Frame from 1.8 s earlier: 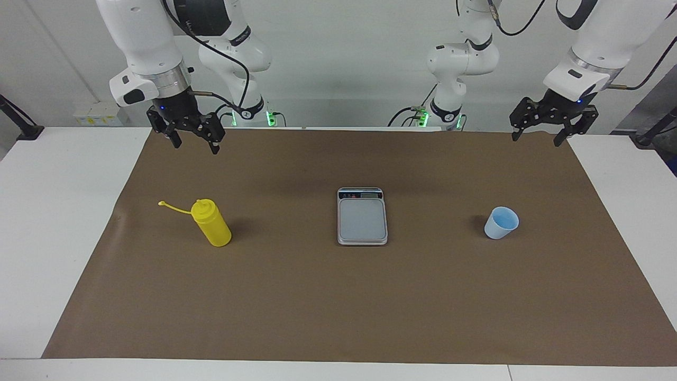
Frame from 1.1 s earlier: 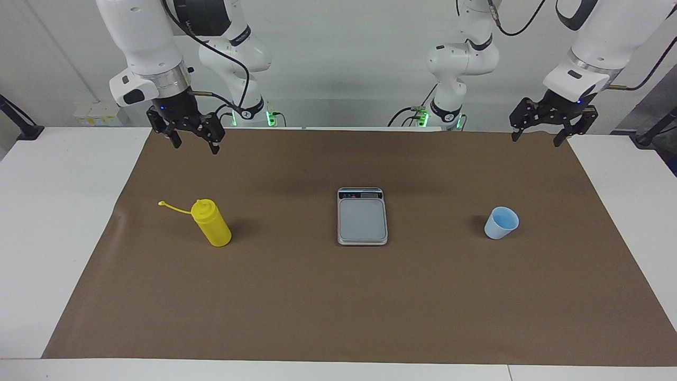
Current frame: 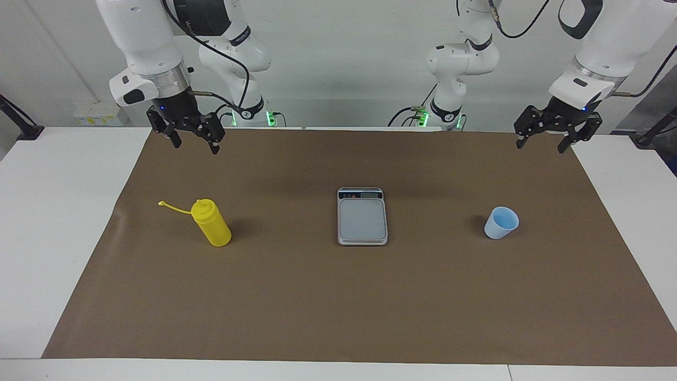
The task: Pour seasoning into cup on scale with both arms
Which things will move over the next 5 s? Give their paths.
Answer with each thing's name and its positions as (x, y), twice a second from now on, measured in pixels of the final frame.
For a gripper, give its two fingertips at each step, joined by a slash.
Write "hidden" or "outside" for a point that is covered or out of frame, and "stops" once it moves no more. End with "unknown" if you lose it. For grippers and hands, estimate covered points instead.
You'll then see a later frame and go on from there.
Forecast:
light blue cup: (501, 222) (501, 222) (501, 222) (501, 222) (501, 222) (501, 222) (505, 220) (501, 205) (468, 194) (418, 191) (377, 196)
robot's left gripper: (534, 163)/(571, 165) (533, 195)/(566, 195) (521, 212)/(550, 209) (509, 217)/(535, 211) (502, 221)/(526, 214) (504, 221)/(517, 217) (514, 220)/(515, 220) (521, 204)/(522, 204) (483, 194)/(484, 194) (431, 191)/(432, 190) (391, 195)/(393, 195)

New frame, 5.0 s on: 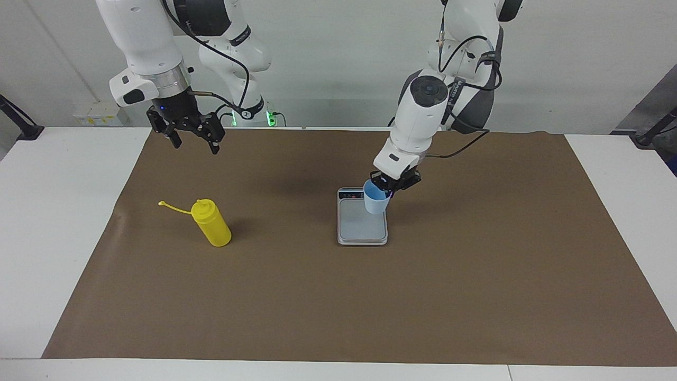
light blue cup: (376, 197) (368, 203) stops
robot's left gripper: (390, 196)/(391, 196) (379, 204)/(380, 204) (371, 203)/(372, 203) (373, 205)/(374, 205) (371, 205)/(376, 205) (369, 204)/(398, 202) (421, 187)/(453, 185) (473, 169)/(508, 171) (497, 162)/(534, 166) (507, 152)/(544, 156) (508, 149)/(546, 154)
robot's right gripper: (179, 145)/(214, 151) (179, 145)/(214, 151) (179, 145)/(214, 151) (179, 145)/(214, 151) (176, 145)/(211, 152) (174, 145)/(209, 152) (164, 147)/(199, 152) (143, 165)/(178, 161) (145, 189)/(176, 175) (160, 214)/(185, 196) (184, 224)/(208, 203)

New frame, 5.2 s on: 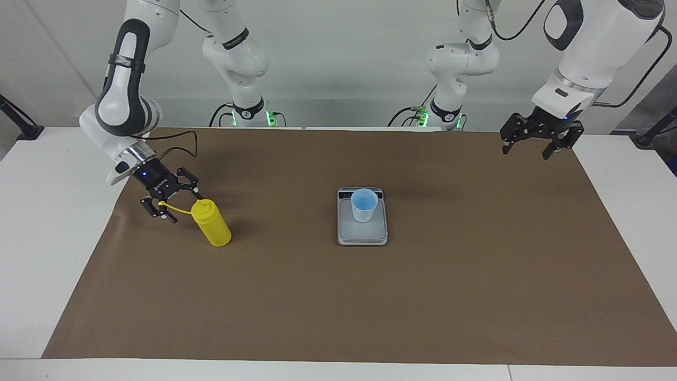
yellow squeeze bottle: (212, 222) (215, 223) (217, 224) (219, 224) (217, 226) (217, 224) (226, 217) (239, 214) (258, 212) (272, 214) (281, 217)
robot's right gripper: (187, 226)/(211, 206) (203, 234)/(227, 213) (208, 236)/(231, 214) (219, 237)/(237, 220) (216, 239)/(231, 225) (217, 237)/(230, 224) (230, 232)/(243, 219) (245, 228)/(259, 217) (255, 226)/(269, 216) (270, 229)/(281, 220) (285, 233)/(291, 225)

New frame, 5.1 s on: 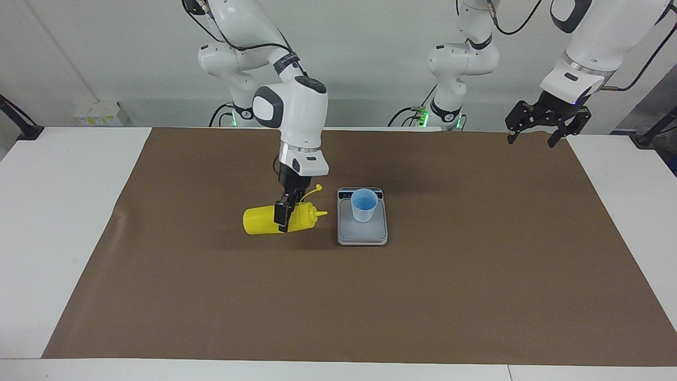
yellow squeeze bottle: (282, 218) (299, 217) (317, 217) (323, 216) (325, 215) (325, 216) (327, 216) (329, 213) (332, 211) (321, 209) (310, 194)
robot's right gripper: (287, 233)/(293, 225) (309, 231)/(312, 223) (325, 230)/(322, 223) (327, 227)/(322, 221) (330, 228)/(324, 223) (332, 229)/(325, 223) (333, 228)/(326, 223) (334, 226)/(327, 221) (339, 223)/(331, 218) (328, 221)/(321, 216) (314, 204)/(314, 198)

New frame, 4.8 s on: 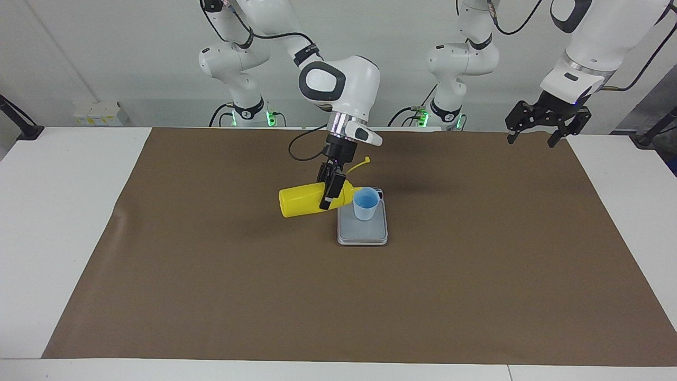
yellow squeeze bottle: (317, 198) (299, 188) (272, 187) (215, 204) (216, 208) (214, 212) (210, 216) stops
robot's right gripper: (322, 210)/(319, 205) (291, 201)/(298, 193) (247, 209)/(260, 196) (217, 218)/(229, 205) (221, 220)/(233, 207) (216, 223)/(227, 211) (205, 227)/(222, 208) (198, 228)/(221, 204) (178, 218)/(199, 196) (136, 207)/(160, 185) (134, 192)/(164, 173)

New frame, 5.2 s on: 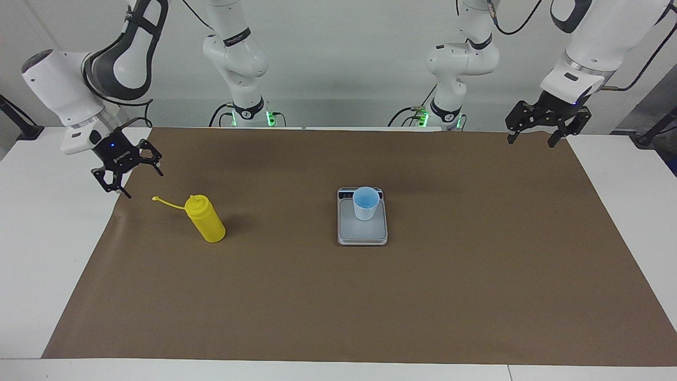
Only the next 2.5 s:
robot's right gripper: (141, 187)/(173, 170) (158, 175)/(193, 162) (176, 162)/(214, 155) (189, 144)/(230, 142) (165, 143)/(207, 143) (163, 144)/(202, 145)

